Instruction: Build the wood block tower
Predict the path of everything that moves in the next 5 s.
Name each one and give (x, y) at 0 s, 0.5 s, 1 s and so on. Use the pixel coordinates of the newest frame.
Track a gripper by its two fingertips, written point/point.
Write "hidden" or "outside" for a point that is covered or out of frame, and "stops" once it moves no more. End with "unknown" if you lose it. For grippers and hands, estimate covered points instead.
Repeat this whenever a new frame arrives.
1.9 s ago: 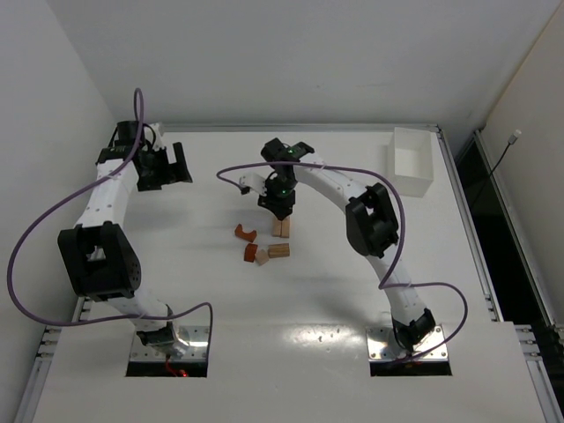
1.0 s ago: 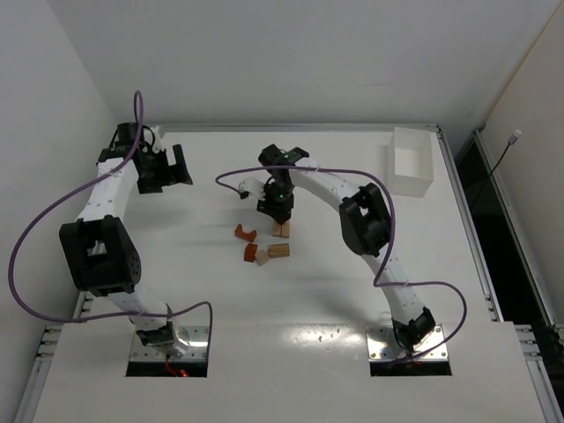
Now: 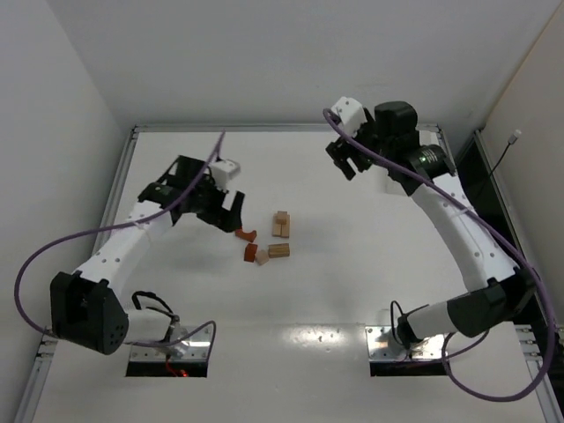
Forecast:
small light wood cube: (262, 257) hidden hidden hidden hidden hidden hidden (276, 220) (279, 230) stops
robot's left gripper: (219, 213)/(241, 226) (258, 251)/(268, 268) (259, 252)/(267, 265) (263, 252)/(268, 260) (262, 254)/(267, 262) (258, 249)/(261, 255) (272, 213)/(276, 218) (276, 222)/(283, 223) (278, 236)/(284, 237) (279, 230)/(285, 231) (279, 228)/(286, 229)
robot's right gripper: (335, 161)/(352, 142) (383, 196)/(402, 186) (386, 198)/(405, 189) (384, 199)/(403, 189) (384, 200)/(402, 190) stops

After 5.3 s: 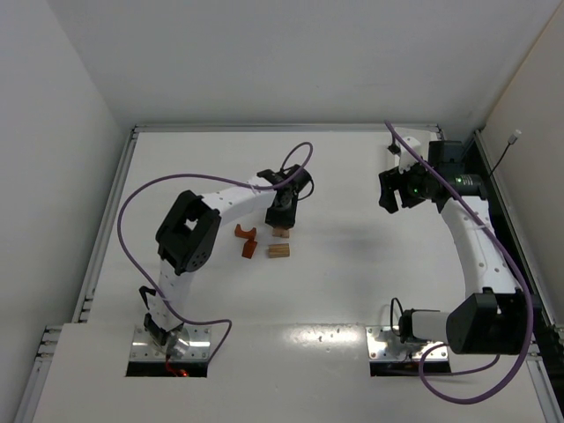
striped brown rectangular wood block: (279, 250) (279, 250) (279, 250) (279, 250) (279, 250) (279, 250) (279, 250) (278, 250) (267, 239) (280, 209) (284, 197)
robot's left gripper: (278, 227)/(285, 228) (278, 226)/(287, 227) (269, 225)/(294, 229) (198, 168)/(230, 165) (141, 189)/(171, 177) (139, 198)/(168, 184) (139, 199)/(167, 184) (138, 200)/(166, 185) (140, 200)/(167, 186) (140, 201)/(167, 183) (134, 206)/(160, 187)
robot's right gripper: (381, 202)/(399, 192) (380, 203)/(398, 193) (379, 203)/(397, 193) (322, 239)/(325, 213) (282, 257)/(278, 240) (279, 257)/(276, 244) (277, 255)/(276, 243) (277, 255)/(276, 250) (262, 238)/(261, 232) (273, 205)/(278, 202) (280, 191)/(286, 191)

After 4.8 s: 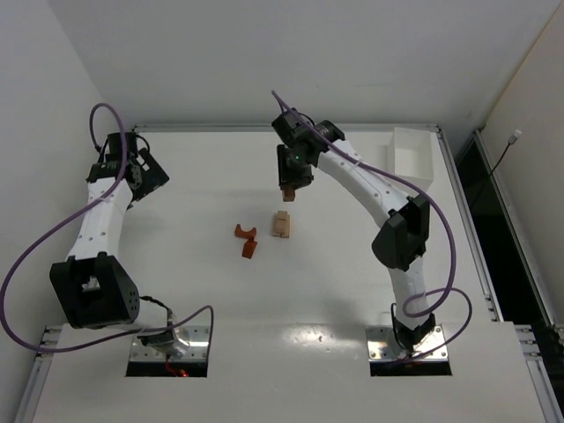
striped brown rectangular wood block: (288, 191) (278, 207) (279, 210) (279, 213) (280, 214) stops
robot's left gripper: (135, 203)/(161, 184) (138, 212)/(164, 193) (139, 212)/(166, 193) (140, 210)/(166, 191) (140, 210)/(167, 191) (140, 210)/(166, 191) (141, 210)/(167, 191) (142, 210)/(168, 191) (145, 209)/(171, 191) (188, 208)/(216, 207) (233, 222)/(236, 226)
robot's right gripper: (283, 188)/(290, 188) (274, 203)/(281, 203) (275, 209)/(282, 209) (277, 209)/(283, 209) (278, 212)/(284, 211) (279, 214)/(285, 214) (277, 216)/(284, 215) (276, 215)/(285, 215) (269, 216)/(291, 215) (282, 199)/(307, 192) (346, 214)/(369, 198)

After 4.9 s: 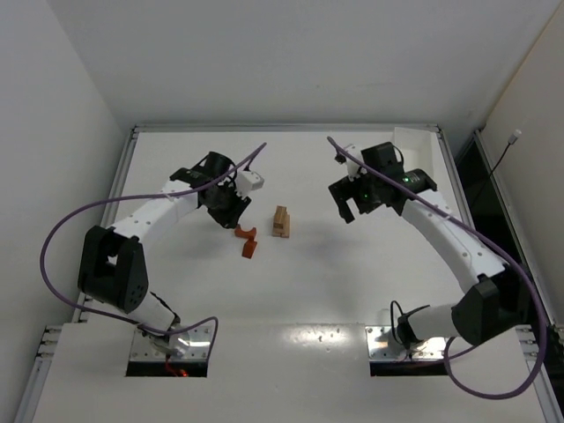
red-brown arch block: (245, 232) (245, 232) (245, 232) hidden (247, 230) (253, 232) (269, 269) (273, 260) (270, 255) (242, 241) (236, 238)
dark red wedge block: (249, 249) (249, 249) (249, 249) (250, 250) (250, 250) (250, 250) (250, 250) (250, 250) (250, 250) hidden (219, 232)
robot's left gripper: (233, 222)/(237, 226) (232, 223)/(233, 236) (243, 223)/(242, 244) (248, 229)/(246, 243) (250, 234)/(250, 235) (256, 225)/(256, 226) (270, 274)/(271, 274) (276, 264)/(277, 263) (270, 255)/(271, 254) (245, 242)/(246, 241) (243, 232)/(243, 232)
robot's right gripper: (340, 214)/(363, 198) (363, 214)/(388, 200) (370, 213)/(396, 202) (375, 214)/(401, 204) (376, 215)/(403, 206) (374, 219)/(400, 210) (368, 220)/(392, 216) (365, 226)/(388, 221) stops

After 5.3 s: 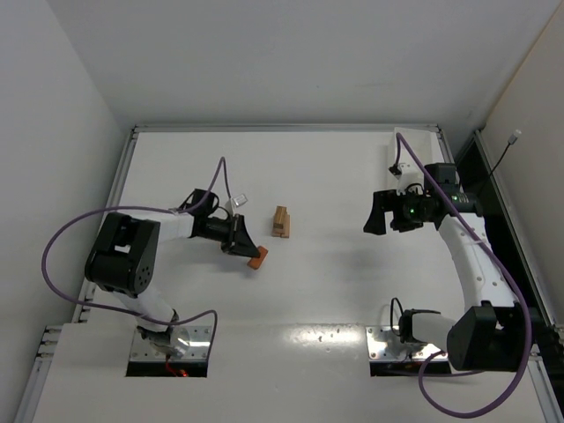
red-brown arch block: (257, 257) (260, 265) (262, 271) stops
robot's left gripper: (259, 256)/(259, 255) (261, 272)/(262, 271) (262, 268)/(265, 265) (246, 256)/(251, 252) (231, 215)/(239, 214) (194, 193)/(207, 190) (179, 197)/(193, 192) (177, 199)/(191, 193) stops
robot's right gripper: (365, 229)/(387, 224) (364, 229)/(385, 224) (364, 228)/(386, 223) (364, 232)/(386, 224) (332, 256)/(339, 228) (312, 245)/(293, 221) (287, 259)/(270, 250) (280, 267)/(265, 260) (272, 264)/(259, 257) (272, 267)/(259, 261) (270, 268)/(264, 265)

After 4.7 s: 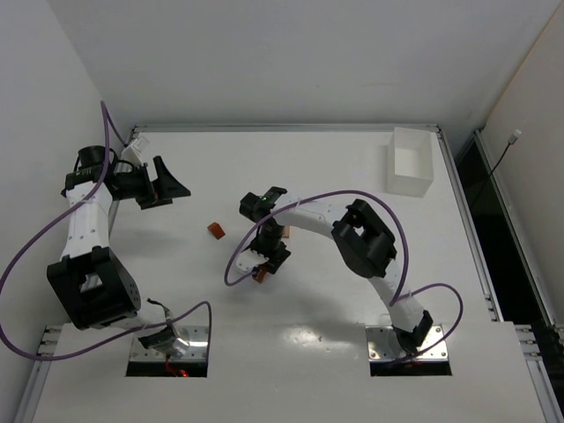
red-brown arch block: (262, 271) (262, 271) (265, 238) (282, 202) hidden hidden hidden hidden hidden hidden hidden
robot's left gripper: (175, 199)/(190, 192) (174, 200)/(190, 192) (168, 214)/(185, 206) (141, 209)/(167, 192) (131, 214)/(158, 195) (131, 215)/(158, 196) (133, 219)/(160, 200) stops
robot's right gripper: (274, 270)/(261, 263) (269, 268)/(264, 265) (277, 240)/(274, 234) (287, 216)/(292, 213) (285, 200)/(292, 200) (275, 213)/(282, 213) (276, 215)/(283, 215) (276, 216)/(283, 217) (276, 217)/(282, 218) (273, 222)/(280, 223) (273, 223)/(279, 223)

